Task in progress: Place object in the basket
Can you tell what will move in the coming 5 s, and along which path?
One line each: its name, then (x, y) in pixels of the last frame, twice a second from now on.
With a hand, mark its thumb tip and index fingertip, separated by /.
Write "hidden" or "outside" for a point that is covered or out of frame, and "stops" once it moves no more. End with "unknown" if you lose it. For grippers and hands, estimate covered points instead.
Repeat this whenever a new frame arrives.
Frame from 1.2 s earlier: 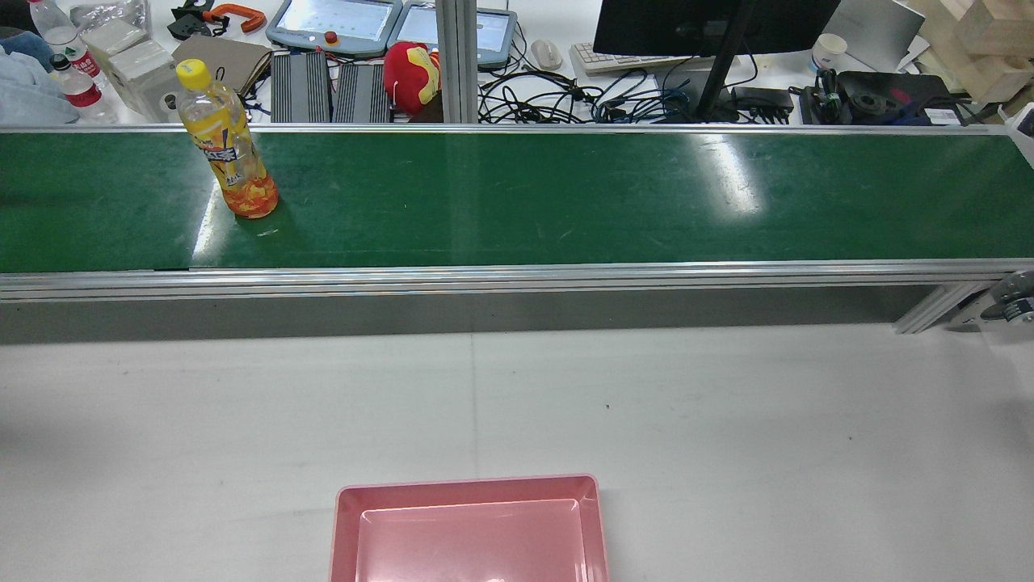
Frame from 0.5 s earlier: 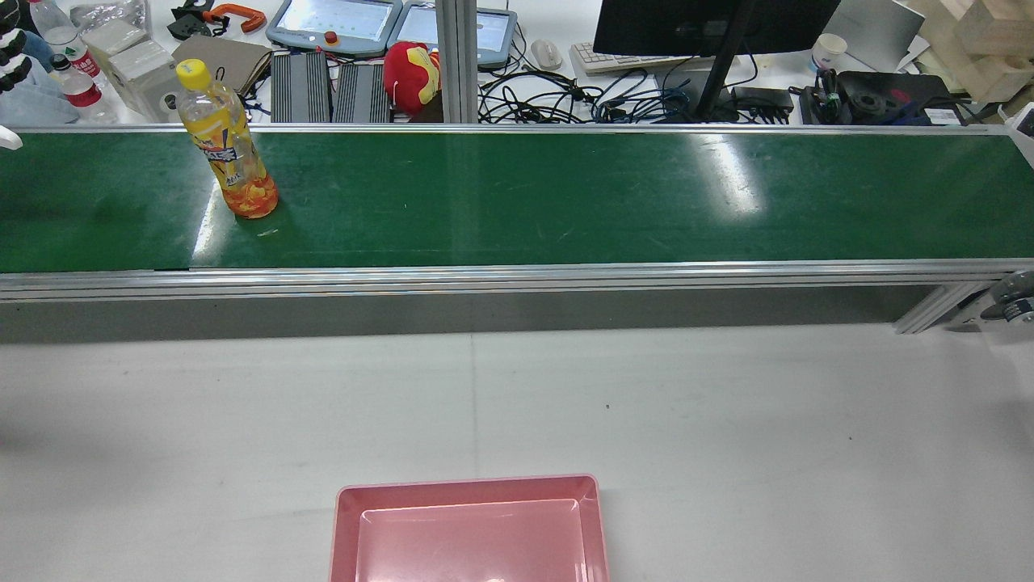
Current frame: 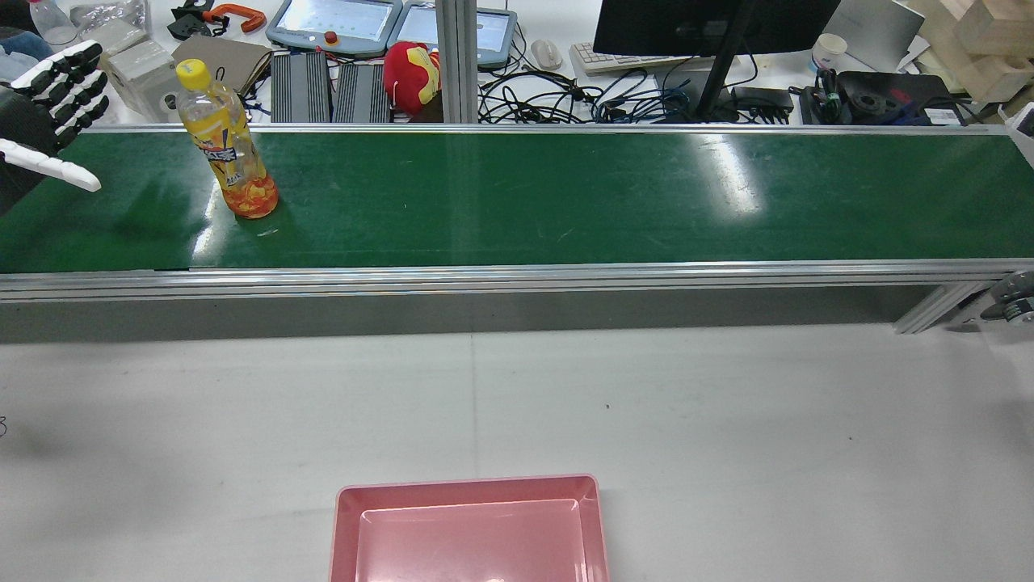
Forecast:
yellow-capped drink bottle: (228, 144) (228, 144) (231, 144) (236, 141) (237, 139) (288, 204) (399, 368) (453, 501) (483, 533) (511, 555) (540, 576)
five-fingered robot hand: (97, 184)/(99, 48) (177, 184)/(164, 61) (237, 187)/(226, 63) (267, 156)/(271, 69) (262, 139)/(278, 97) (308, 217)/(329, 180) (422, 395)/(448, 342) (474, 545)/(512, 465) (470, 566)/(517, 452) (460, 573)/(517, 425) (451, 580)/(517, 397)

